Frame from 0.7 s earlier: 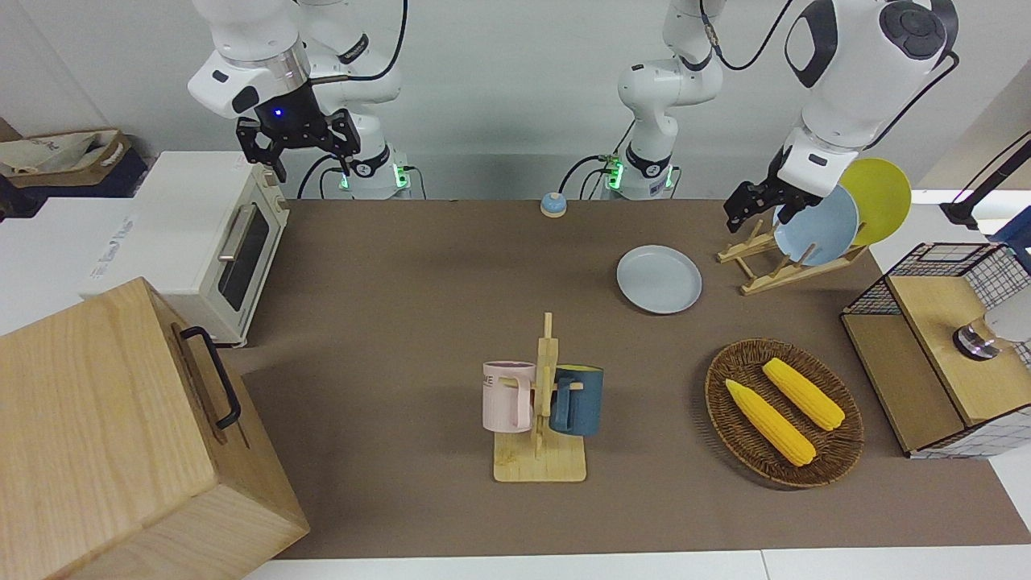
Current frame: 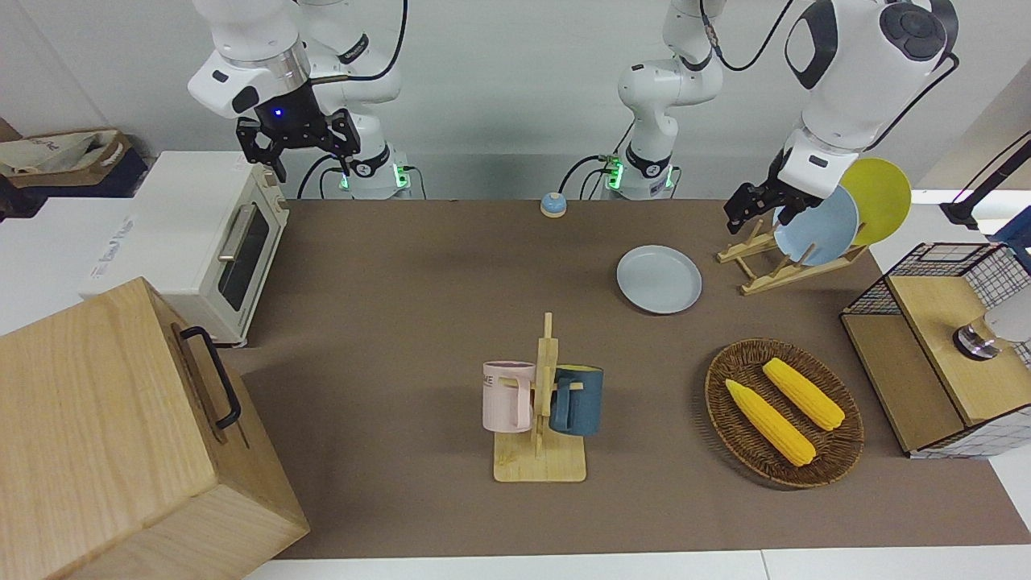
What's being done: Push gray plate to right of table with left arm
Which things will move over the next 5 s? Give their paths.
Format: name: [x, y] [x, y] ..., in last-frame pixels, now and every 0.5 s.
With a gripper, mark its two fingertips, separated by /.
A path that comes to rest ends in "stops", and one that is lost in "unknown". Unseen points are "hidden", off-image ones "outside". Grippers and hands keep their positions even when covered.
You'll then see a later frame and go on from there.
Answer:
robot's left gripper: [732, 231]/[779, 222] [734, 231]/[781, 222] [738, 236]/[784, 227] [734, 249]/[777, 241] [713, 267]/[752, 259] [692, 273]/[728, 265] [683, 273]/[717, 265] [679, 275]/[712, 268] [686, 277]/[696, 275] stops

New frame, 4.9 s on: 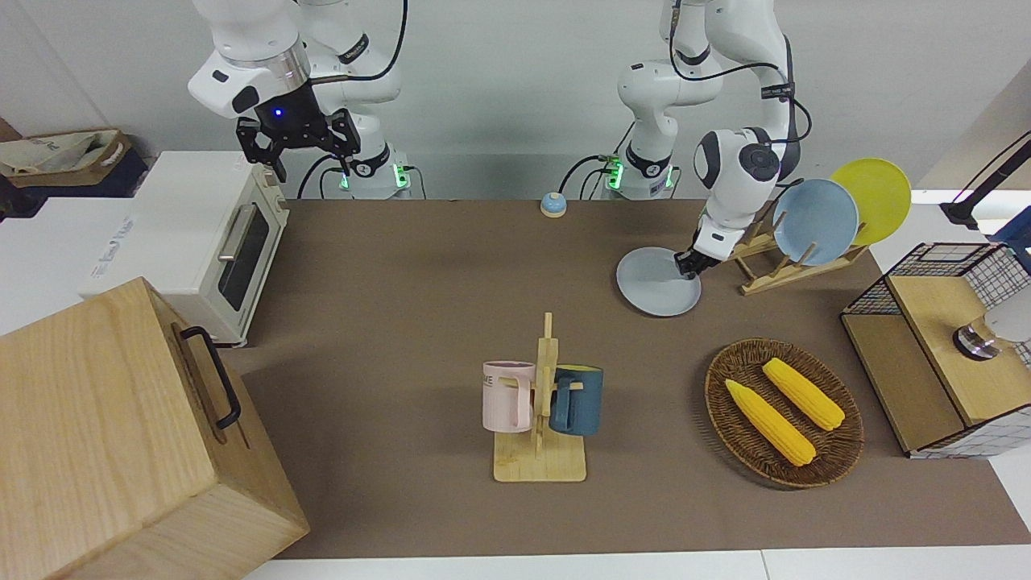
gray plate: [659, 282] [653, 285] [646, 288] [627, 292] [585, 296] [536, 288] [477, 273] [461, 266] stops
robot's left gripper: [689, 277]/[693, 276] [689, 277]/[692, 276] [684, 279]/[688, 278] [650, 285]/[654, 284] [600, 281]/[603, 279] [542, 269]/[545, 267] [496, 252]/[499, 250] [485, 249]/[488, 247] [481, 251]/[488, 246] [474, 253]/[502, 233] [543, 219]/[580, 199]

